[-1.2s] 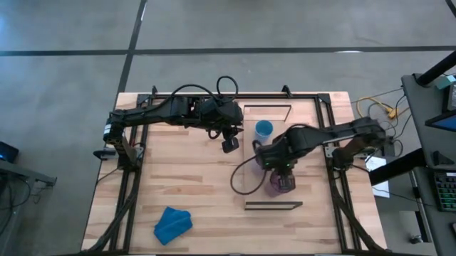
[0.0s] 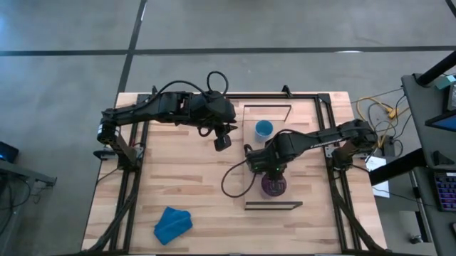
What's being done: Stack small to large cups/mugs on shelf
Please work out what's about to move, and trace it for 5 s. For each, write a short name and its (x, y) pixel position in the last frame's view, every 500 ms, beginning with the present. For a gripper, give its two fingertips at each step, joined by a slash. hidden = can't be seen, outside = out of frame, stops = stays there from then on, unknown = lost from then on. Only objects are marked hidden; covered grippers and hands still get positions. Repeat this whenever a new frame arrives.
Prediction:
robot's left gripper: (236, 122)/(237, 126) (236, 122)/(237, 126) (221, 124)/(222, 128) (190, 114)/(190, 119) (185, 114)/(185, 119) (186, 122)/(186, 126) (179, 128)/(179, 132) (171, 131)/(171, 134) (175, 135)/(175, 138) (176, 130)/(178, 133) (177, 130)/(178, 133)
robot's right gripper: (272, 177)/(272, 175) (272, 175)/(272, 172) (281, 154)/(281, 151) (307, 133)/(308, 130) (316, 141)/(315, 136) (299, 132)/(299, 129) (305, 126)/(305, 124) (297, 133)/(298, 131) (291, 134)/(292, 132) stops

